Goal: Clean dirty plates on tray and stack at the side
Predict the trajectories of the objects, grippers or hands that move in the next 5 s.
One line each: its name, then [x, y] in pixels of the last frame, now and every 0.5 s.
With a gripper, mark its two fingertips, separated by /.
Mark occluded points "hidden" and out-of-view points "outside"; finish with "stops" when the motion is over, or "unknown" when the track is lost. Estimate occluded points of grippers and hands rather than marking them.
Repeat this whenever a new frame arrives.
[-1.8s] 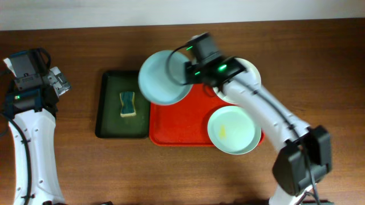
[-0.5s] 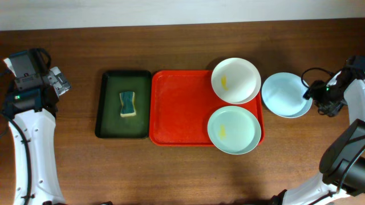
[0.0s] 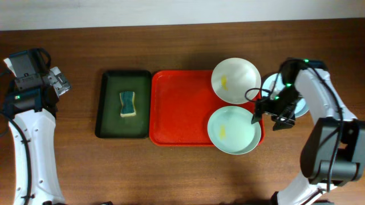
light green plate: [234, 130] [234, 130] [233, 132] [182, 118] [190, 110] stops
robot's left gripper: [22, 99]/[53, 81] [22, 99]/[53, 81] [22, 99]/[53, 81] [22, 99]/[53, 81] [22, 99]/[53, 81] [22, 99]/[53, 81] [22, 99]/[53, 81] [22, 99]/[53, 81] [22, 99]/[53, 81] [22, 98]/[53, 80] [98, 101]/[109, 97]
robot's right gripper: [252, 124]/[272, 129] [258, 133]/[262, 133] [258, 135]/[258, 135] [208, 121]/[208, 121] [213, 115]/[215, 116] [204, 112]/[227, 118] [204, 112]/[227, 118] [200, 104]/[223, 110] [214, 113]/[214, 113] stops

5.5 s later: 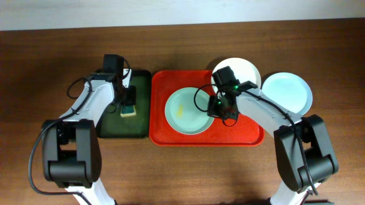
light green plate: [189, 111] [189, 111] [189, 111] [191, 112] [189, 112] [187, 112] [185, 113] [181, 112] stops
green and yellow sponge: [128, 104] [127, 106] [122, 95] [120, 83] [129, 90] [143, 91] [156, 92] [166, 99] [166, 104] stops
robot's left gripper: [124, 100]/[131, 100] [124, 107]/[130, 107] [123, 99]/[123, 99] [120, 86]/[120, 86] [125, 90]/[125, 90] [126, 103]/[126, 103] [160, 92]/[160, 92] [167, 101]/[167, 101] [167, 106]/[167, 106] stops
robot's right gripper: [215, 114]/[215, 114] [215, 114]/[215, 114] [207, 114]/[225, 118] [216, 117]/[216, 117] [214, 118]/[214, 118] [212, 119]/[212, 119] [210, 119]/[210, 119] [204, 118]/[204, 118] [204, 116]/[208, 117] [206, 117]/[206, 117] [204, 117]/[204, 118]

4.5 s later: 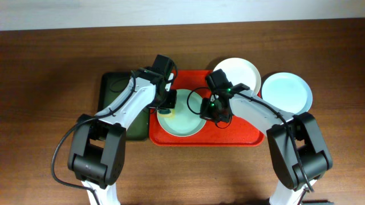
green and yellow sponge: [166, 104] [166, 104] [166, 104] [165, 104] [171, 108] [169, 108] [177, 110] [172, 109] [154, 98] [135, 103] [124, 109]
robot's left gripper: [167, 106]/[167, 106] [167, 106]/[167, 106] [166, 105]/[166, 105] [166, 105]/[166, 105] [175, 111]/[175, 111] [170, 104]/[170, 104] [188, 116]/[188, 116] [170, 110]/[170, 110] [168, 106]/[168, 106] [124, 106]/[124, 106] [66, 80]/[95, 68]

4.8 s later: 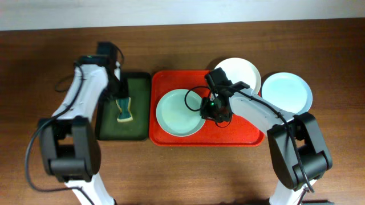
light green plate: [181, 113] [173, 103] [166, 94] [136, 85] [118, 64] [119, 43] [139, 59] [165, 74] [220, 83] [276, 92] [287, 94]
robot's left gripper: [112, 98]/[123, 96] [60, 81]/[89, 67] stops
robot's right gripper: [203, 116]/[209, 118] [204, 115]/[208, 116] [208, 115]/[208, 115] [163, 88]/[163, 88] [146, 57]/[146, 57] [146, 40]/[146, 40] [159, 51]/[160, 51] [214, 68]/[214, 68] [319, 105]/[319, 105] [301, 103]/[312, 115] [257, 75]/[273, 74]

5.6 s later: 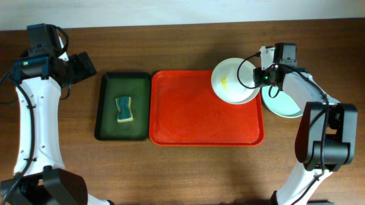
white plate: [236, 81] [219, 94] [215, 97] [215, 98] [201, 110] [192, 117] stops
robot's left gripper: [60, 81]/[89, 68] [60, 81]/[89, 68] [60, 81]/[89, 68] [60, 81]/[89, 68] [60, 81]/[89, 68] [60, 81]/[89, 68] [60, 81]/[89, 68] [60, 81]/[89, 68] [102, 99]/[129, 91] [115, 107]/[124, 105] [120, 113]/[126, 111]
robot's right gripper: [256, 76]/[261, 75] [241, 99]/[241, 99] [215, 94]/[236, 100] [236, 100]/[241, 101] [224, 113]/[224, 113] [203, 118]/[227, 120] [203, 118]/[227, 120] [202, 114]/[225, 117] [214, 118]/[215, 118] stops

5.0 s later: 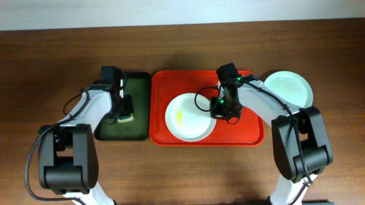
white plate: [190, 117] [190, 117] [189, 116] [189, 116] [188, 115] [188, 115] [188, 115] [189, 115] [188, 114] [186, 110] [186, 108]
green and yellow sponge: [124, 109] [122, 105] [119, 100] [124, 96] [158, 96] [172, 102] [186, 109] [185, 109] [174, 104] [180, 108] [186, 110]
robot's left gripper: [120, 113]/[126, 111] [114, 91]/[114, 91] [110, 87]/[110, 87] [118, 92]/[118, 92] [159, 97]/[159, 97] [176, 100]/[176, 100] [177, 108]/[177, 108] [186, 104]/[186, 104] [178, 110]/[178, 110] [179, 112]/[179, 112] [180, 105]/[180, 105]
robot's right gripper: [214, 118]/[215, 118] [210, 117]/[220, 118] [210, 117]/[220, 118] [213, 117]/[213, 117] [212, 117]/[212, 117] [212, 117]/[212, 117] [212, 117]/[212, 117] [212, 118]/[214, 119] [212, 119]/[212, 119] [210, 115]/[210, 115] [208, 116]/[208, 116]

